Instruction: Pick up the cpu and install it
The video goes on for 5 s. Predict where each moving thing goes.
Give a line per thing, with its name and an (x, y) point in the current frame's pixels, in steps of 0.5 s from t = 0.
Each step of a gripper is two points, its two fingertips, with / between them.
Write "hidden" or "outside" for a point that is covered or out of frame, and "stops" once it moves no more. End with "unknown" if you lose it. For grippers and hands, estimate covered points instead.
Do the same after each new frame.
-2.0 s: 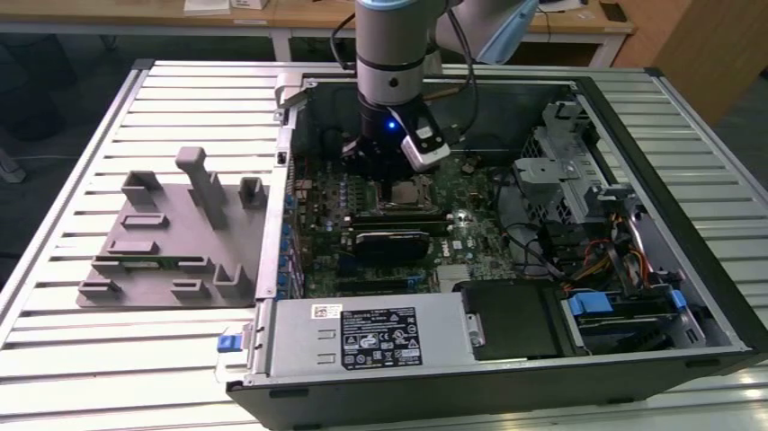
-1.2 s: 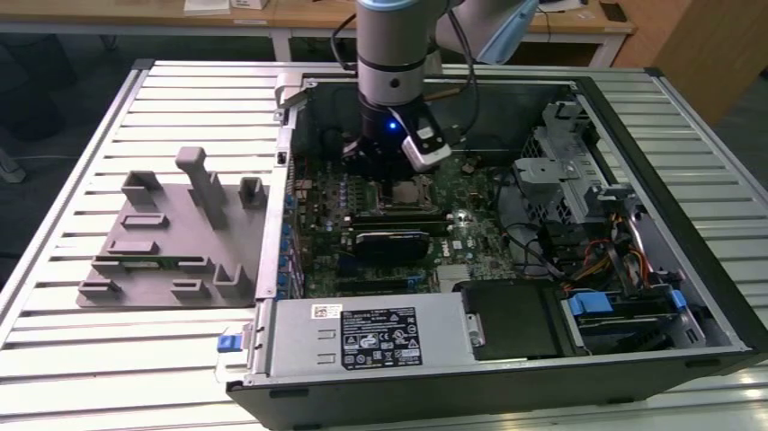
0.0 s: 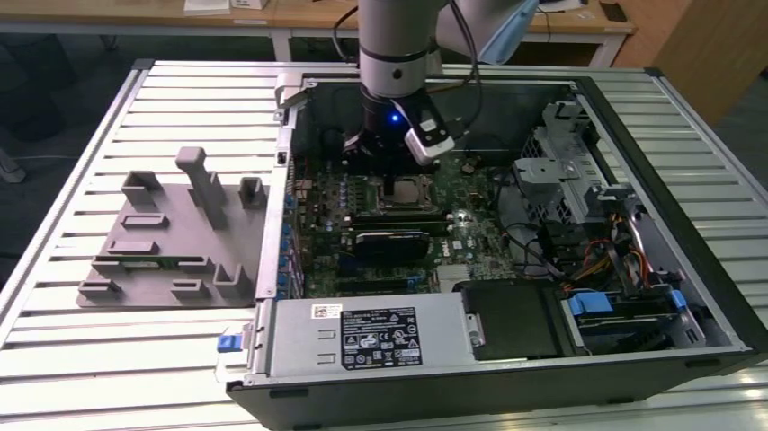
gripper: (386, 195)/(386, 195) (387, 190)/(387, 190) (388, 187)/(387, 187) (388, 186)/(387, 186) (390, 186)/(390, 186) (397, 186)/(397, 186) (404, 186)/(404, 186) stops

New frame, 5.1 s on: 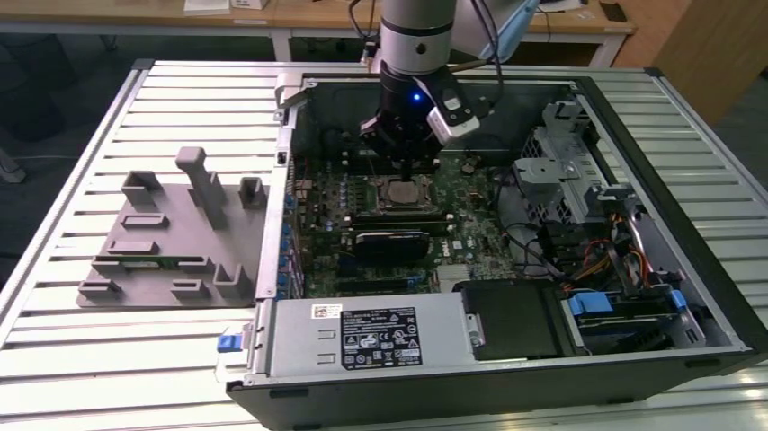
gripper: (402, 183)/(402, 183) (399, 183)/(399, 183) (396, 183)/(395, 183) (391, 183)/(391, 183) (387, 183)/(387, 183) (383, 183)/(383, 183) (377, 183)/(376, 183) (371, 182)/(370, 182) (366, 178)/(366, 178) (362, 175)/(362, 175) (360, 170)/(360, 170)

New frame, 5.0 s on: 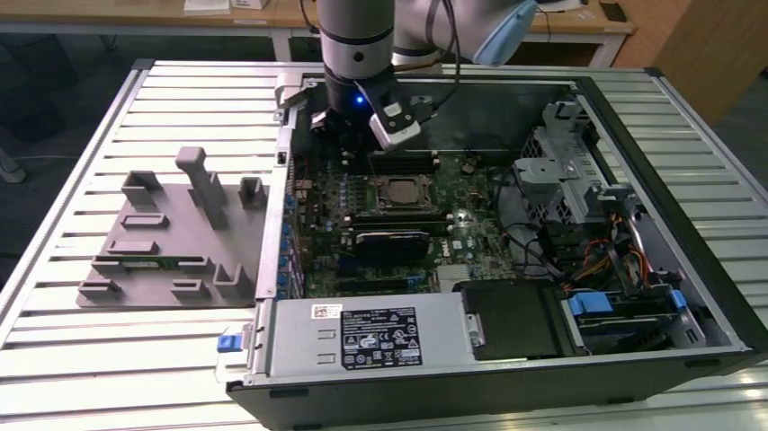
metal CPU socket lever: (371, 166) (371, 166) (372, 166) (373, 164) (388, 166) (397, 168) stops
gripper: (360, 170)/(360, 170) (358, 163)/(357, 163) (357, 161)/(357, 161) (361, 161)/(361, 161) (372, 161)/(371, 161) (375, 161)/(375, 161) (376, 161)/(376, 161) (381, 164)/(381, 164) (385, 166)/(385, 166) (388, 168)/(387, 168) (390, 170)/(389, 170)

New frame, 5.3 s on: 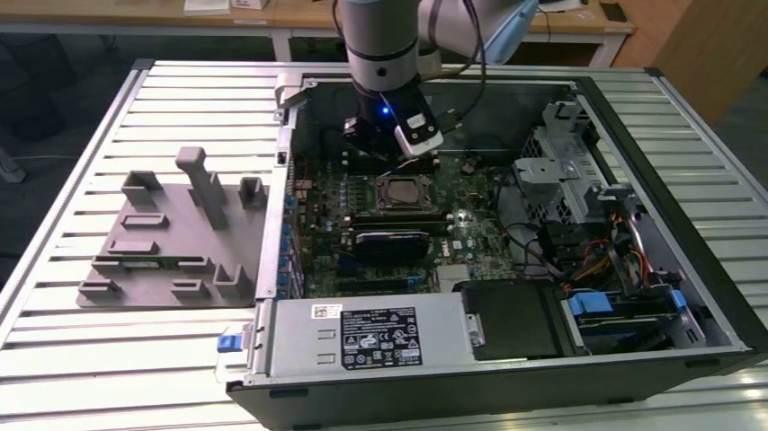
gripper: (391, 171)/(391, 171) (395, 172)/(394, 172) (398, 172)/(398, 172) (402, 171)/(401, 171) (401, 168)/(401, 168) (404, 168)/(404, 168) stops

